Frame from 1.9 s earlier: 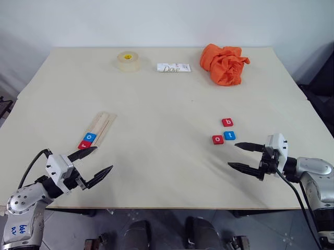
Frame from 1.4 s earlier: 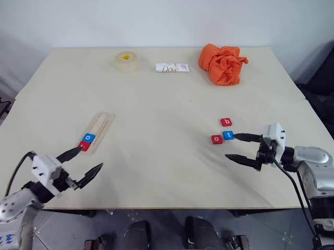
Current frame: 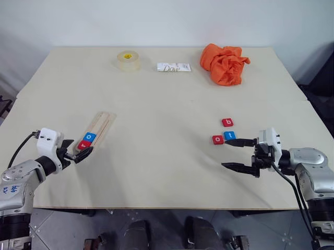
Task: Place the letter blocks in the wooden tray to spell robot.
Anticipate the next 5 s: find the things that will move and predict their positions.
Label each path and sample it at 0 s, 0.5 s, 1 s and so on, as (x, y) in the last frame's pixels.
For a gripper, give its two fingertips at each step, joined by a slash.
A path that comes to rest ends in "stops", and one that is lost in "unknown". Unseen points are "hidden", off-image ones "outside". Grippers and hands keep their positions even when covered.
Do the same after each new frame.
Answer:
wooden tray: (97, 132) (97, 132) (96, 132) (135, 141) (166, 155) (176, 162) stops
red letter r block: (84, 145) (85, 145) (82, 144) (117, 149) (146, 156) (155, 158) stops
blue letter o block: (89, 137) (90, 137) (88, 136) (127, 144) (156, 154) (166, 158) stops
left gripper: (74, 140)/(93, 147) (81, 139)/(99, 145) (80, 139)/(97, 144) (118, 140)/(128, 157) (152, 147)/(153, 167) (161, 148)/(161, 170) (147, 137)/(150, 162) (139, 138)/(142, 163) (134, 142)/(135, 167) (134, 143)/(135, 169) (135, 147)/(136, 174)
right gripper: (224, 142)/(221, 164) (225, 142)/(222, 163) (225, 140)/(221, 161) (224, 138)/(222, 160) (228, 147)/(224, 169) (231, 149)/(226, 172) (241, 137)/(229, 153) (251, 135)/(234, 146) (260, 135)/(239, 143) (256, 132)/(235, 139) (238, 121)/(219, 126)

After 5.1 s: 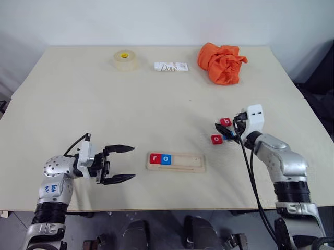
red letter b block: (225, 122) (221, 121) (221, 118) (228, 143) (227, 151) (225, 158) (225, 158) (225, 157) (224, 157) (209, 155) (193, 154)
left gripper: (135, 148)/(136, 175) (134, 151)/(135, 178) (133, 149)/(135, 176) (129, 146)/(130, 173) (125, 149)/(126, 176) (124, 152)/(124, 180) (125, 157)/(125, 186) (127, 163)/(127, 193) (129, 168)/(128, 199) (127, 162)/(127, 191) (125, 156)/(126, 184)
right gripper: (234, 119)/(215, 123) (228, 117)/(214, 122) (226, 116)/(216, 119) (234, 142)/(222, 145) (235, 146)/(219, 149) (234, 144)/(213, 152) (230, 145)/(217, 158) (225, 146)/(221, 164) (221, 146)/(224, 168) (207, 146)/(209, 165) (193, 146)/(193, 161)

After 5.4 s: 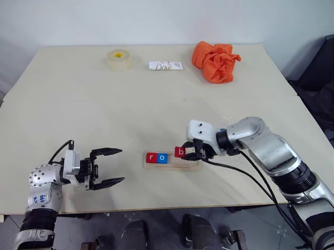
red letter b block: (180, 152) (173, 157) stops
left gripper: (123, 151)/(125, 178) (122, 153)/(124, 180) (122, 154)/(124, 181) (123, 153)/(125, 181) (124, 147)/(127, 174) (124, 142)/(127, 167) (123, 138)/(127, 163) (125, 141)/(128, 166) (127, 144)/(129, 171) stops
right gripper: (182, 146)/(181, 158) (175, 151)/(174, 162) (174, 152)/(173, 164) (173, 147)/(171, 169) (208, 141)/(199, 160) (237, 140)/(223, 157) (242, 142)/(226, 156) (226, 139)/(209, 149) (215, 136)/(198, 145) (213, 132)/(196, 142) (211, 129)/(194, 140)

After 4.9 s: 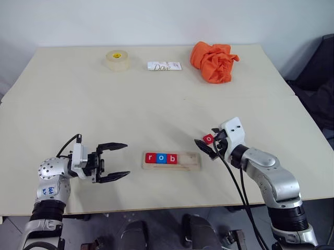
red letter o block: (209, 139) (209, 139) (209, 139) (214, 141) (220, 151) (223, 158) (223, 159) (222, 157) (216, 150) (199, 151) (186, 156)
right gripper: (211, 129)/(194, 139) (213, 134)/(196, 143) (214, 136)/(200, 142) (219, 139)/(208, 142) (226, 148)/(214, 151) (231, 150)/(214, 157) (231, 146)/(219, 163) (225, 147)/(221, 163) (215, 143)/(214, 156) (198, 145)/(197, 156) (185, 150)/(184, 162)

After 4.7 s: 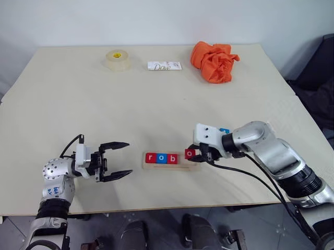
red letter o block: (190, 154) (184, 157) stops
left gripper: (130, 144)/(133, 170) (129, 145)/(132, 171) (127, 145)/(131, 172) (128, 145)/(131, 172) (128, 146)/(131, 173) (128, 149)/(131, 177) (131, 145)/(134, 171) (134, 140)/(138, 165) stops
right gripper: (188, 148)/(188, 159) (183, 151)/(182, 163) (180, 148)/(178, 169) (178, 149)/(177, 168) (177, 162)/(175, 166) (178, 160)/(176, 165) (197, 160)/(193, 171) (233, 143)/(219, 158) (238, 133)/(221, 139) (223, 129)/(213, 132) (223, 130)/(215, 134)

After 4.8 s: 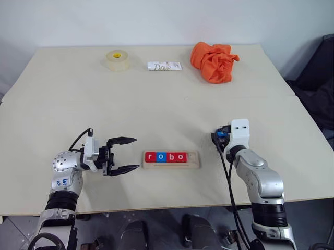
blue letter t block: (222, 133) (226, 133) (226, 151) (223, 154) (222, 154) (217, 151) (211, 148) (201, 149) (193, 155) (192, 156) (191, 157)
left gripper: (137, 140)/(140, 165) (137, 140)/(140, 165) (136, 139)/(139, 164) (137, 138)/(139, 163) (138, 138)/(141, 163) (138, 140)/(141, 166) (137, 142)/(140, 168) (136, 144)/(140, 170) (135, 146)/(139, 173) stops
right gripper: (219, 129)/(211, 133) (228, 132)/(221, 135) (228, 150)/(220, 152) (228, 153)/(214, 153) (228, 144)/(214, 158) (221, 141)/(211, 157) (212, 140)/(207, 153) (200, 143)/(198, 155) (192, 149)/(191, 161) (190, 149)/(189, 162) (189, 147)/(189, 167)

